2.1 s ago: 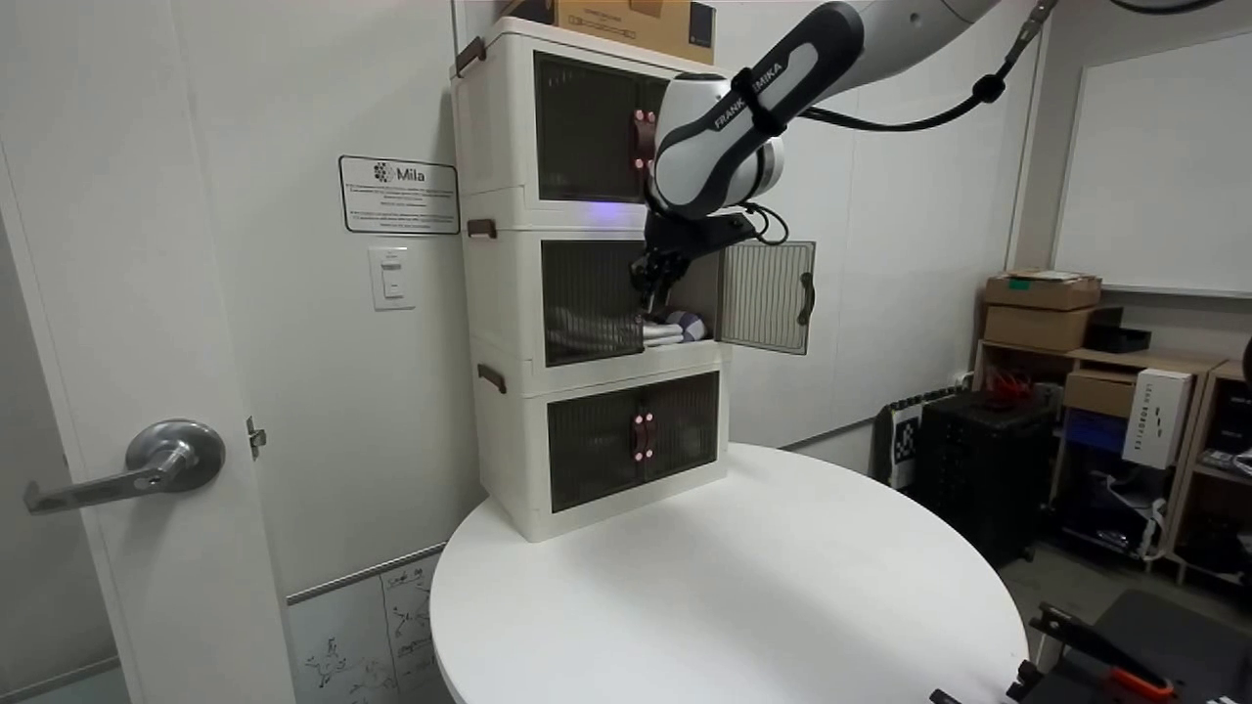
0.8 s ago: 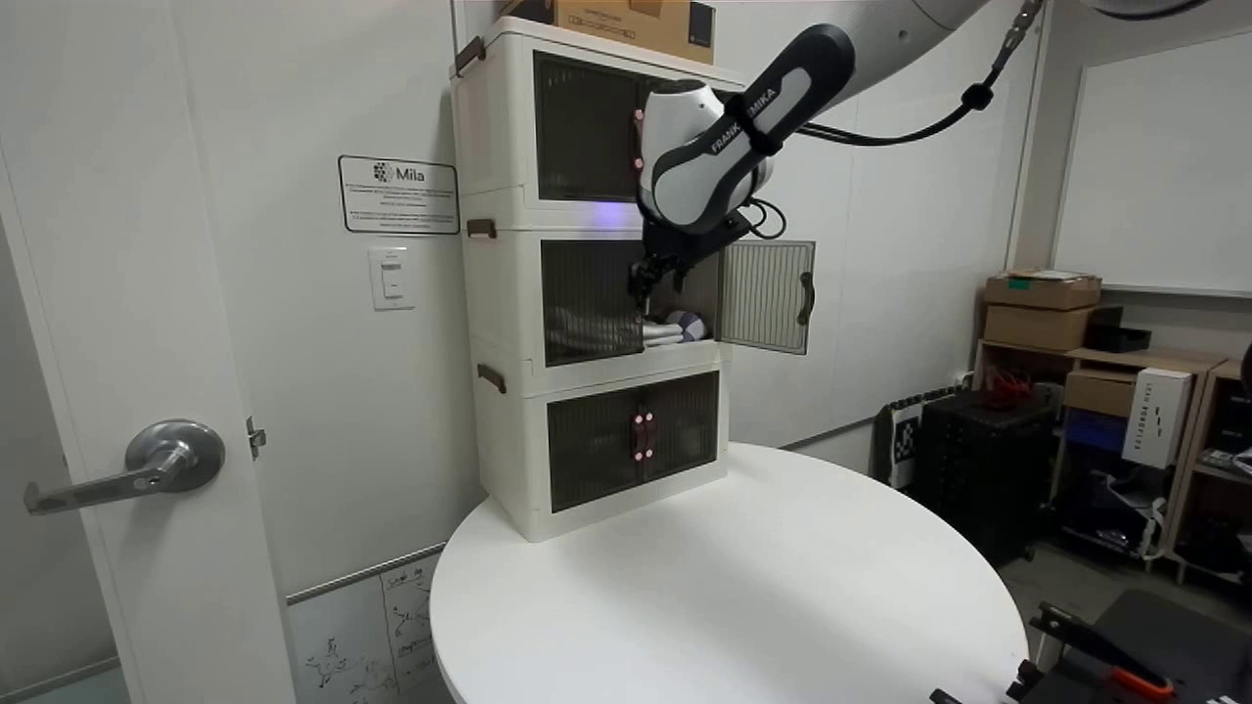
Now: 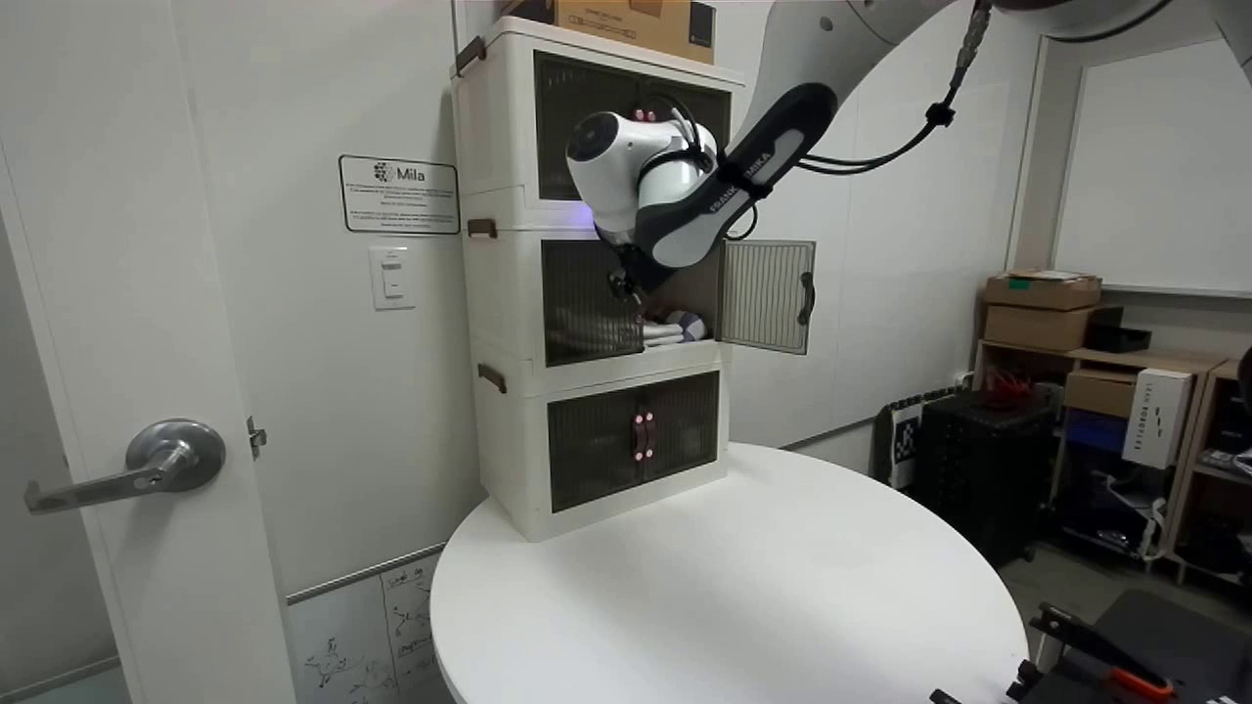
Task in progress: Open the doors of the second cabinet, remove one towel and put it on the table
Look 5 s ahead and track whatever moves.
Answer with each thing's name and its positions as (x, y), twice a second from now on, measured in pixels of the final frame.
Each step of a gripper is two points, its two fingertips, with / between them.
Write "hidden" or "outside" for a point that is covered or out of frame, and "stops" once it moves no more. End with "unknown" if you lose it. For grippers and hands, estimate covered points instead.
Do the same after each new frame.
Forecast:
gripper: (671, 265)/(637, 298) (675, 267)/(648, 298) (667, 284)/(653, 300) (650, 291)/(620, 321) (654, 278)/(619, 310) (668, 271)/(632, 302) (666, 277)/(640, 297) (647, 296)/(643, 299) stops

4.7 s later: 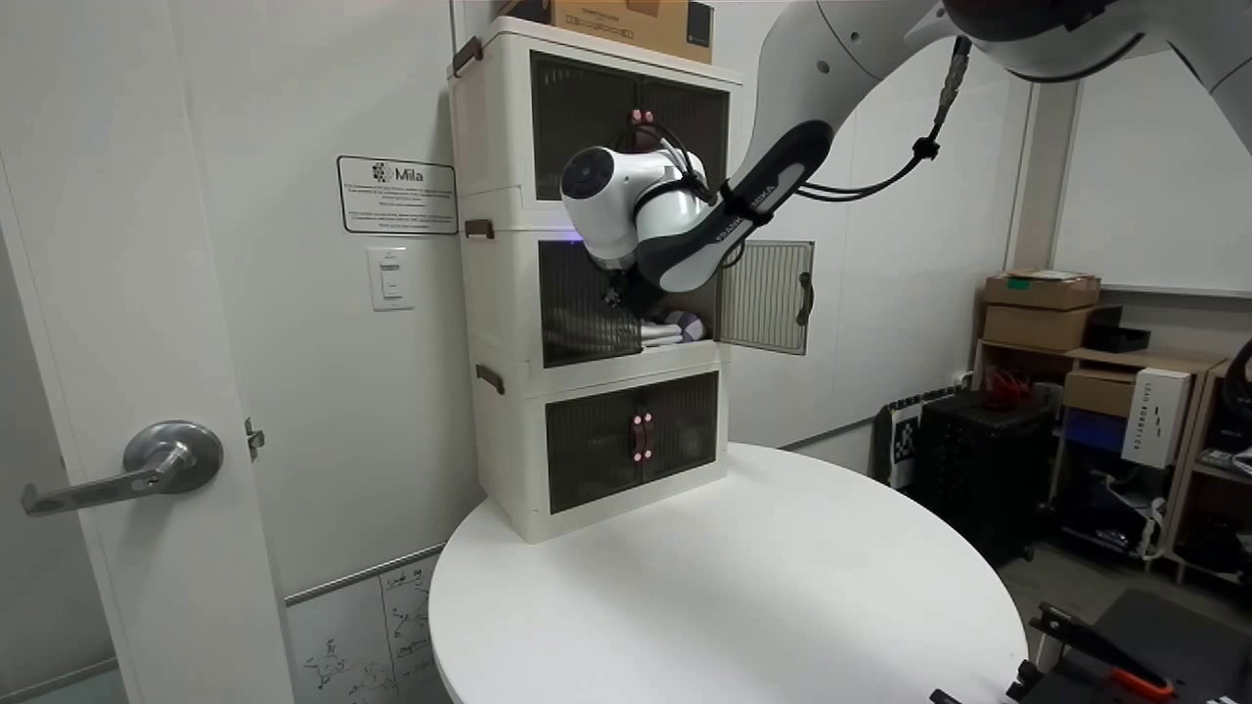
gripper: (643, 297)/(640, 300) (642, 298)/(640, 300) (640, 298)/(637, 300) (637, 298)/(635, 301) (637, 299)/(634, 301) (642, 298)/(640, 301) (658, 300)/(655, 306) (650, 314)/(639, 350) (637, 318)/(621, 368) (598, 306)/(575, 353) (579, 282)/(557, 323)

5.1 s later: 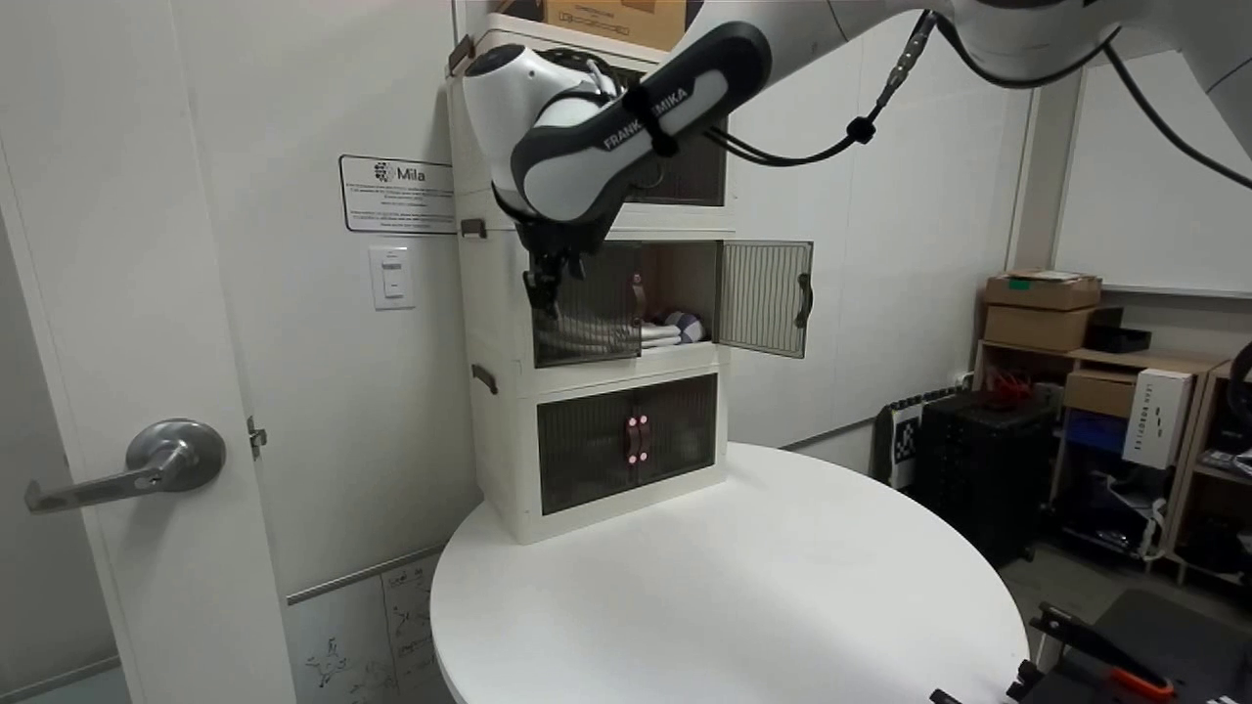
translucent ribbed cabinet door: (585, 303) (585, 303) (585, 303) (585, 303) (585, 303) (583, 302) (581, 303) (569, 306) (557, 309) (537, 314) (500, 322)
gripper: (577, 277)/(557, 316) (621, 240)/(602, 273) (677, 234)/(660, 265) (669, 236)/(657, 267) (649, 259)/(637, 286) (643, 272)/(634, 297) (641, 272)/(634, 298) (638, 275)/(632, 298) (617, 288)/(611, 309) (586, 295)/(580, 318) (513, 309)/(497, 340)

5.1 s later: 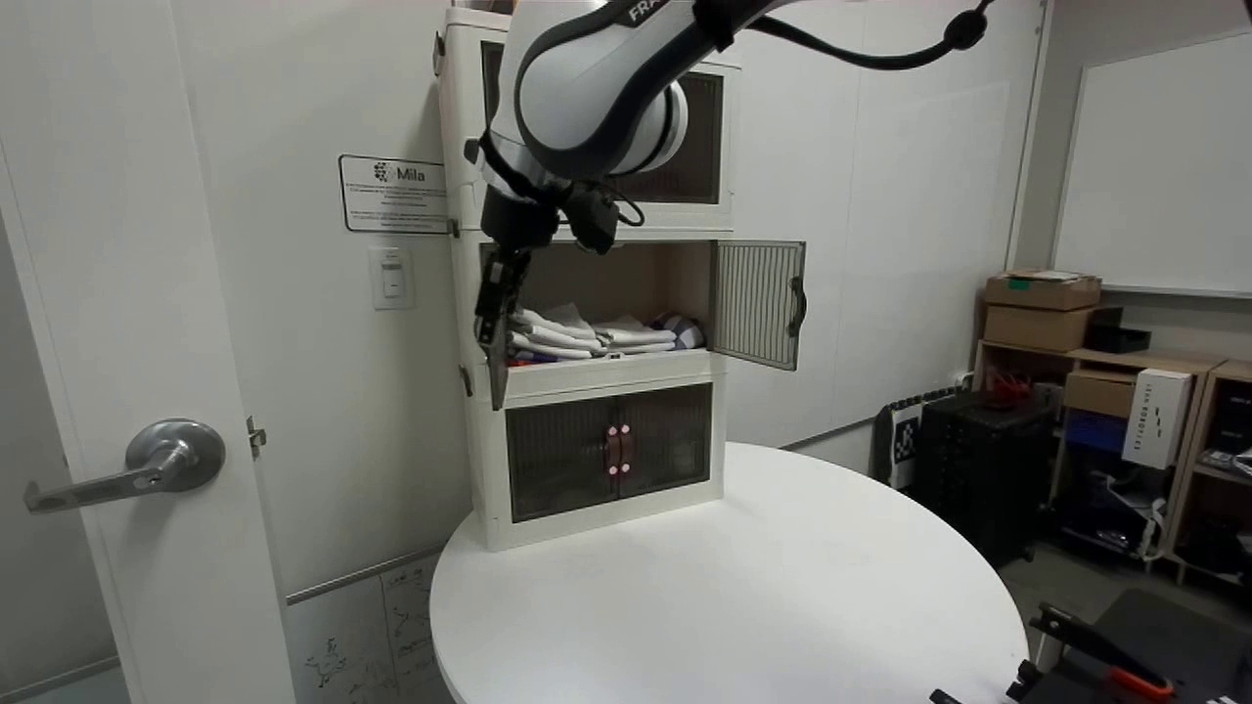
translucent ribbed cabinet door: (495, 323) (482, 323) (482, 323) (492, 323) (537, 314) (554, 310) stops
gripper: (505, 312)/(487, 344) (481, 327)/(453, 361) (482, 313)/(447, 342) (473, 249)/(427, 263) (473, 192)/(416, 194) (558, 185)/(501, 184) (627, 201)/(575, 206) (666, 220)/(621, 231) (696, 238)/(662, 258) (704, 263)/(684, 293) (683, 289)/(671, 326)

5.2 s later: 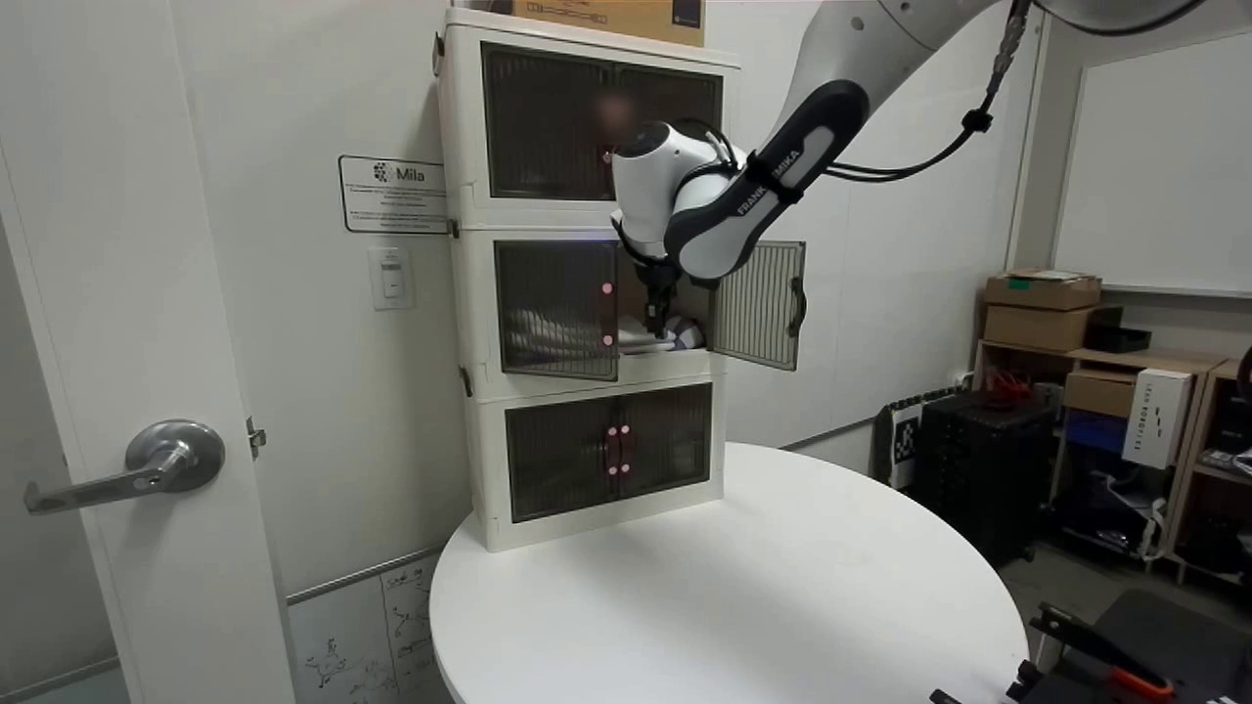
translucent ribbed cabinet door: (558, 309) (551, 311) (536, 314) (529, 317) (523, 319) stops
white towel with blue stripes: (628, 330) (628, 330) (628, 330) (628, 330) (628, 330) (628, 331) (627, 331) (621, 324) (609, 313) (607, 324) (623, 382)
gripper: (670, 296)/(661, 335) (656, 290)/(647, 331) (648, 299)/(639, 341) (645, 308)/(637, 338) (640, 304)/(630, 345) (632, 313)/(625, 342) (627, 329)/(625, 335) (615, 324)/(613, 328) (612, 282)/(609, 285) (614, 290)/(611, 294) (639, 343)/(636, 346)

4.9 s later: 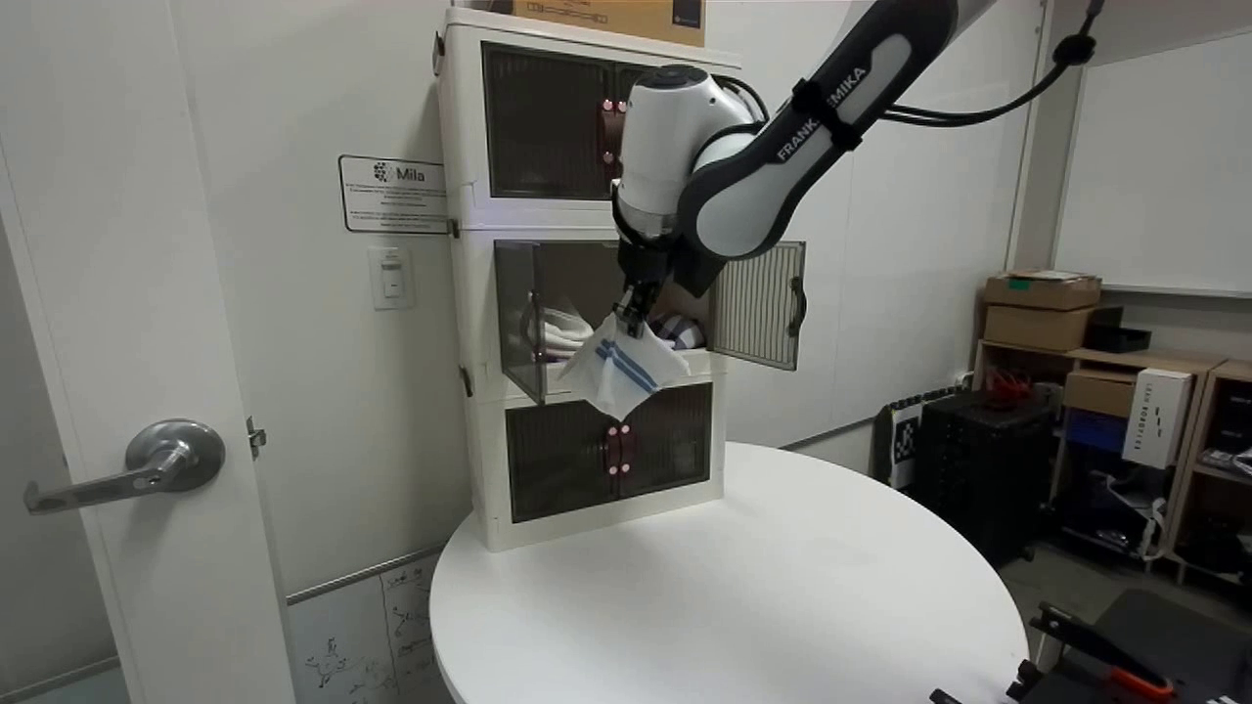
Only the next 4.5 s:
white towel with blue stripes: (622, 366) (626, 426) (627, 481) (638, 515) (643, 582) (646, 608) stops
gripper: (635, 330)/(632, 334) (641, 387)/(638, 390) (641, 440)/(639, 443) (653, 470)/(649, 473) (674, 476)/(659, 487) (686, 445)/(658, 464) (703, 413)/(677, 438) (722, 391)/(687, 414) (753, 367)/(711, 386) (763, 358)/(721, 377)

